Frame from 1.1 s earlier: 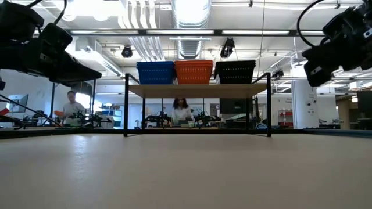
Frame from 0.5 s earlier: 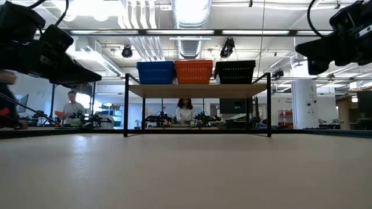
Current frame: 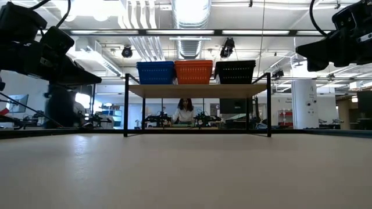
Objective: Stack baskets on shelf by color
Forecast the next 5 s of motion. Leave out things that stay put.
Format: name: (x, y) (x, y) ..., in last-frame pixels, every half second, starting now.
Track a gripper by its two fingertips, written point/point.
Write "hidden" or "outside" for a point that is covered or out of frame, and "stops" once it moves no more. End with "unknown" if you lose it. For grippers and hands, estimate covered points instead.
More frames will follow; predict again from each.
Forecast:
robot's left gripper: (97, 85)/(97, 85) (97, 85)/(97, 85) (98, 82)/(98, 82) (86, 53)/(86, 53) (85, 44)/(85, 44) stops

